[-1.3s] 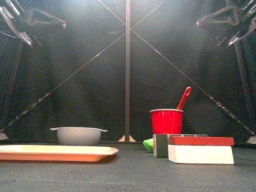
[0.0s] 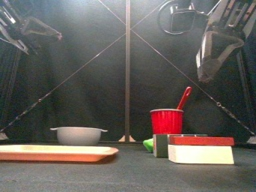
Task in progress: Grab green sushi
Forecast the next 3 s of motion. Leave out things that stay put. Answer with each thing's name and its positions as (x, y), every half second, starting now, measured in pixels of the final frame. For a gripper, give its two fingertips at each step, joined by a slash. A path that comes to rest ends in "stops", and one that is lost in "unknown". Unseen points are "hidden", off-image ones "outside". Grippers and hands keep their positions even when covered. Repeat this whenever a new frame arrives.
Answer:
right gripper: (206, 80)/(203, 81) (212, 104)/(200, 109) (215, 122)/(197, 128) (210, 130)/(191, 133) (205, 138)/(189, 140) (203, 151)/(190, 149) (202, 159)/(191, 154)

